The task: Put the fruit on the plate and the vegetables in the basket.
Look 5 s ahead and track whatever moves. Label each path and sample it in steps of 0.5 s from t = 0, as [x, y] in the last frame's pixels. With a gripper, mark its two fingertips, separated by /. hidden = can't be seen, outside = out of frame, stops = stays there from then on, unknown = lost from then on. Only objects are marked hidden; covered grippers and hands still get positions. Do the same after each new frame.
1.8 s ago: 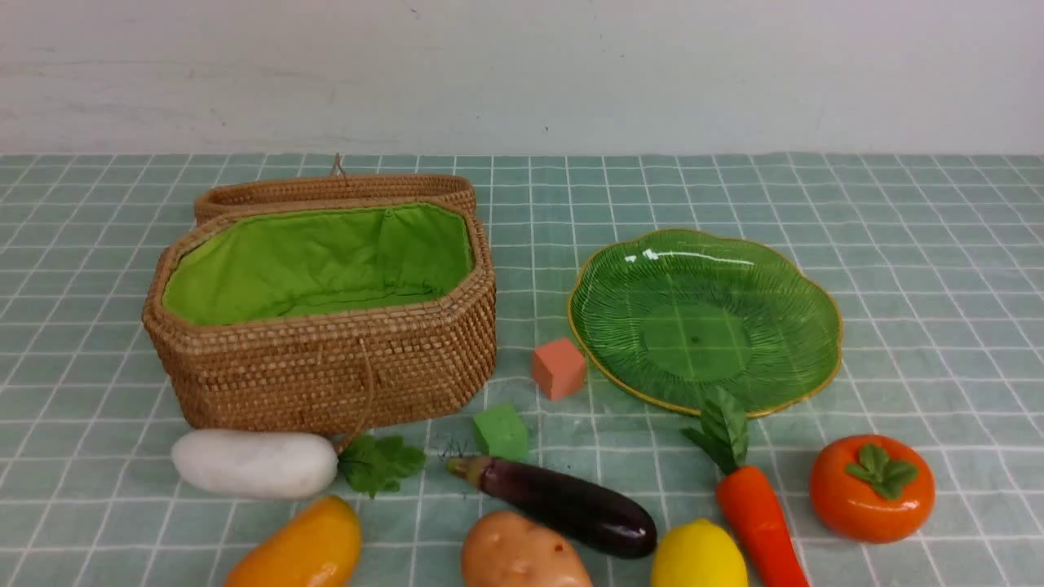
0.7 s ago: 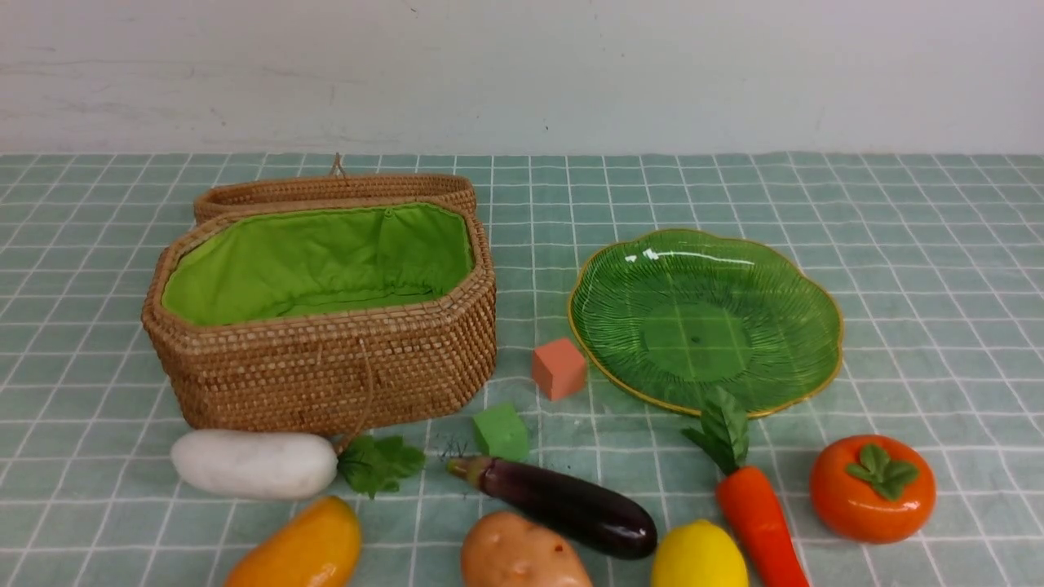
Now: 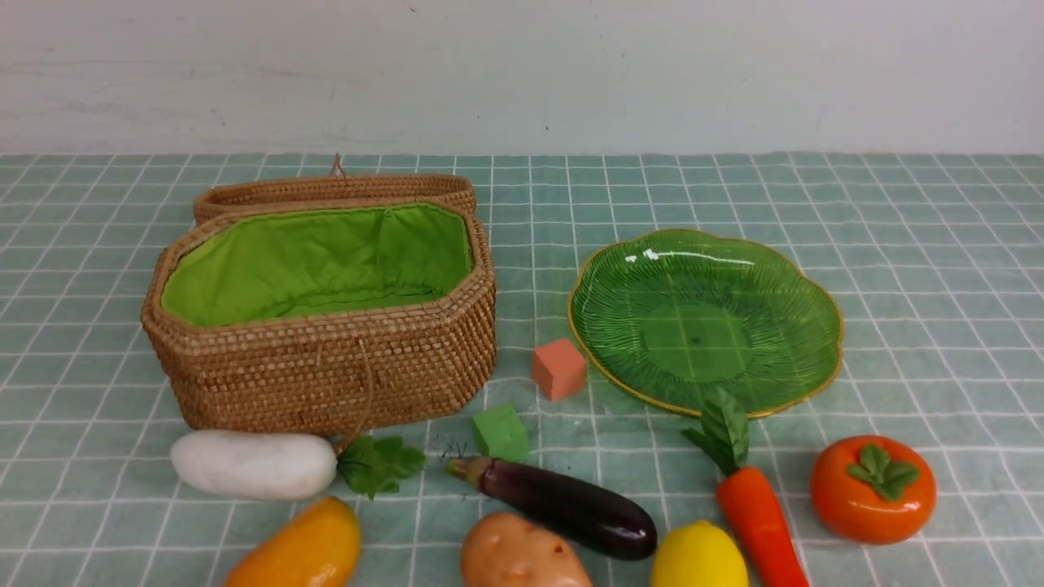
orange mango: [297, 554] [297, 554] [297, 554] [297, 554] [297, 554] [297, 554] [297, 554] [287, 543] [254, 538] [427, 352] [549, 311]
robot's left gripper: outside outside outside outside outside [114, 537]/[160, 527] [239, 566]/outside [255, 565]/outside [232, 544]/[307, 573] [394, 372]/[472, 369] [591, 260]/[659, 260]

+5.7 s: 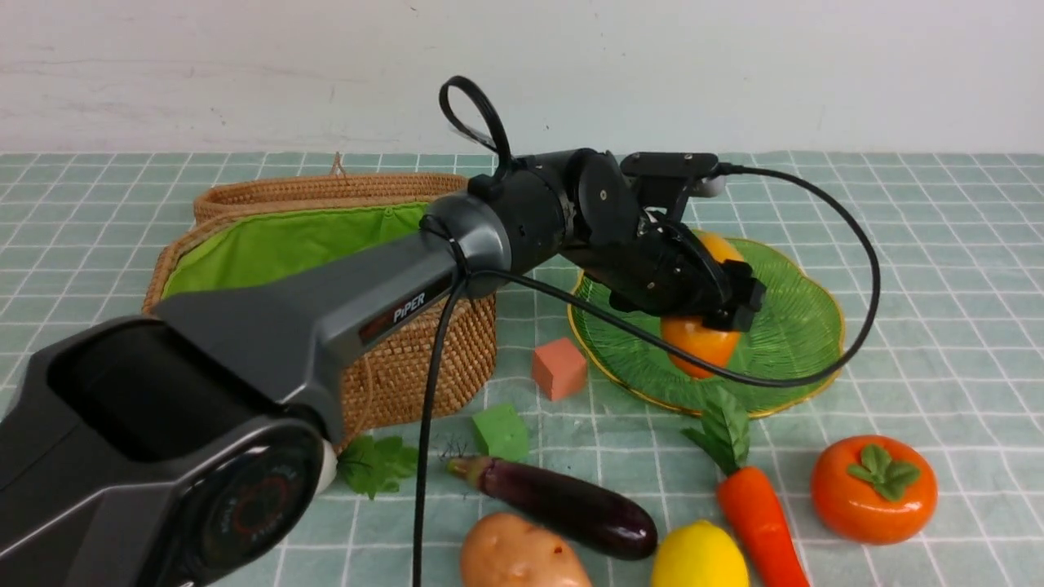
orange mango: [703, 303] [747, 295] [726, 287] [715, 287] stops
white radish with leaves: [285, 465] [285, 465] [285, 465] [285, 465] [285, 465] [284, 468] [276, 480] [302, 515] [326, 487] [268, 303] [277, 228]
robot's left gripper: [686, 308]/[749, 320] [673, 318]/[744, 334] [442, 152]/[482, 186] [251, 435]/[256, 488] [241, 416]/[258, 498] [258, 427]/[274, 504] [274, 447]/[286, 519] [251, 456]/[267, 521] [338, 574]/outside [248, 361]/[285, 421] [279, 116]/[330, 170]

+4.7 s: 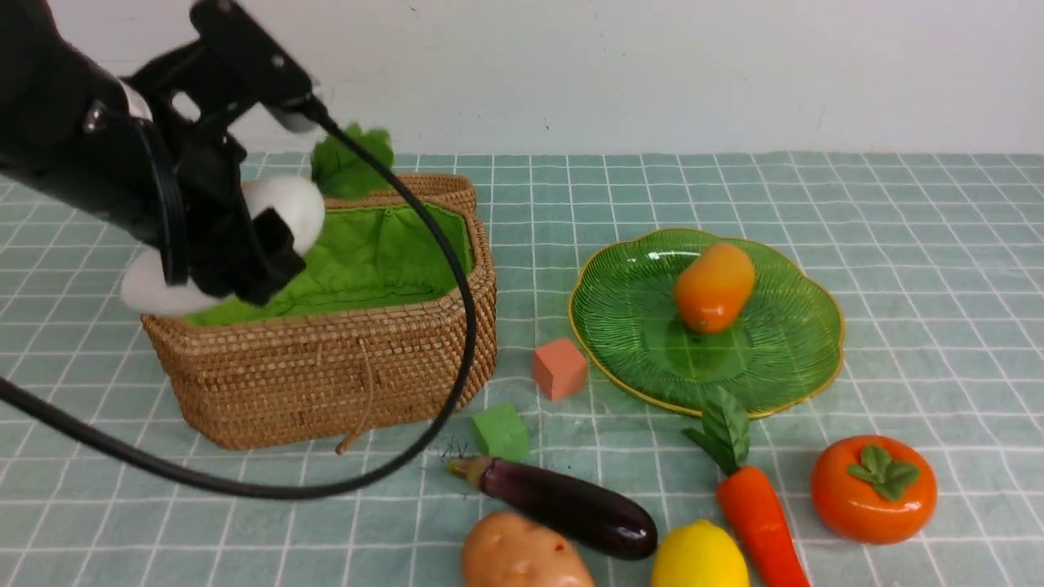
white radish with leaves: [245, 230] [298, 226] [329, 274] [337, 309] hidden hidden hidden hidden [339, 310] stops
brown potato: [528, 563] [525, 566] [524, 567] [524, 567] [515, 569] [500, 572] [486, 575] [434, 434] [335, 262] [327, 281] [375, 329]
robot's left gripper: [243, 219]/[289, 274] [310, 183]/[352, 232] [308, 207]/[358, 266] [294, 321]/[338, 380] [516, 494]/[508, 585] [550, 523]/outside [518, 563]/outside [515, 428]/[518, 505] [291, 195]/[328, 250] [305, 212]/[356, 256] [309, 241]/[359, 281]

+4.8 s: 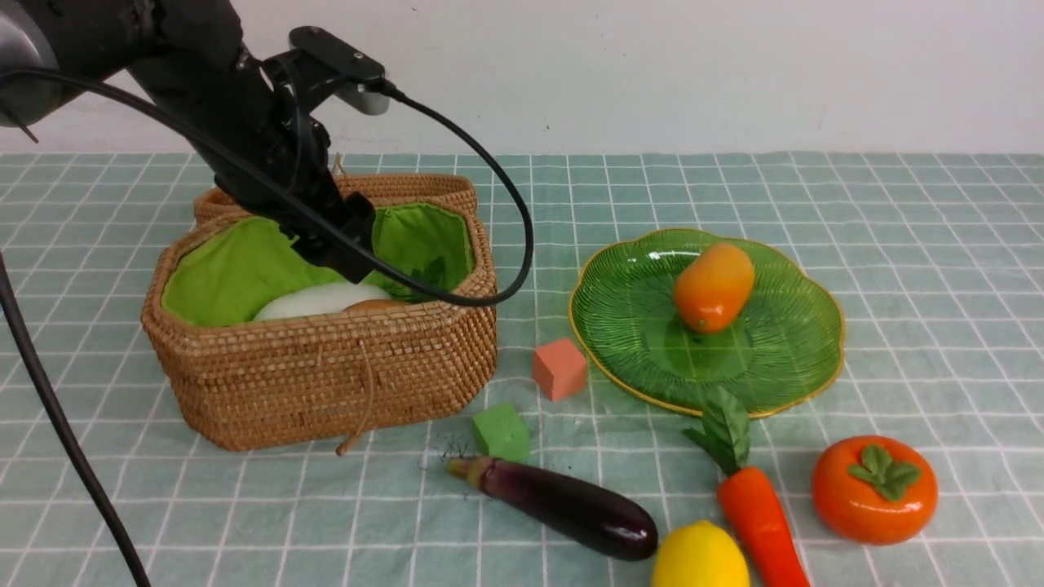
purple eggplant: [558, 504] [558, 504] [558, 504] [549, 516] [539, 528] [530, 540] [461, 403] [314, 241] [329, 228] [400, 310] [400, 310]
robot's left gripper: [307, 226]/[361, 271] [357, 244]/[392, 289] [565, 383]/[570, 456] [599, 455]/[586, 526] [600, 509]/[598, 570] [576, 525]/[575, 571] [540, 377]/[544, 426] [325, 209]/[348, 248] [335, 161]/[374, 215] [283, 137]/[328, 190] outside

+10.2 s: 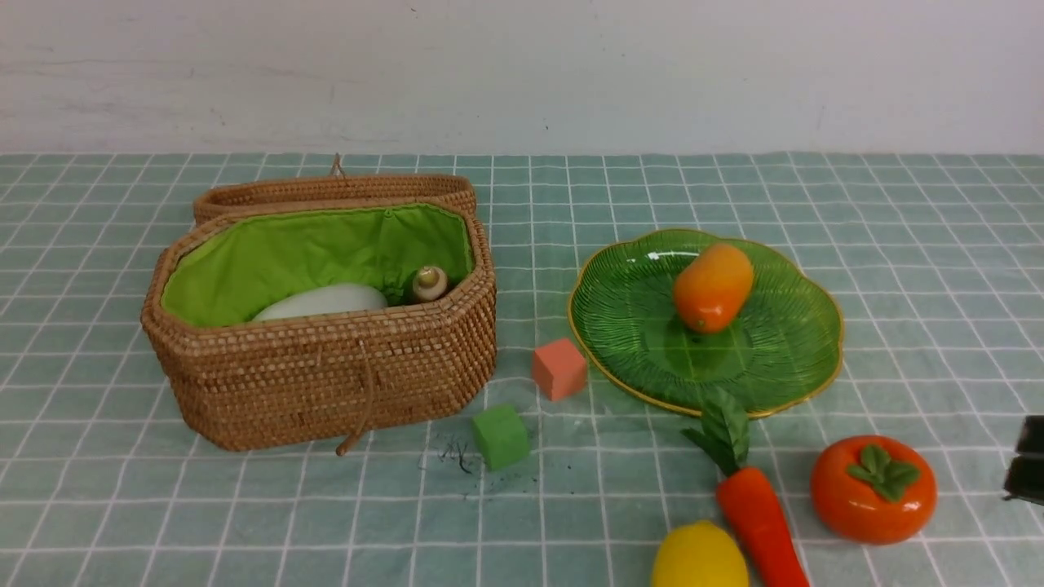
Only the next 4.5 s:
orange mango: [715, 287] [715, 287] [715, 287] [715, 287] [715, 287] [715, 287] [720, 289] [733, 290] [742, 284] [729, 293]
orange persimmon: [873, 488] [873, 488] [868, 484] [678, 234] [477, 151] [476, 174] [628, 255] [635, 304] stops
robot's right gripper: [1020, 473]/outside [877, 446]/[950, 485] [858, 469]/[917, 499] [704, 196]/[756, 214] [379, 132]/[430, 137] [498, 92]/[542, 96] [624, 256]/[660, 259] [686, 256]/[745, 252] [684, 539]/[748, 520] [654, 581]/[729, 563]

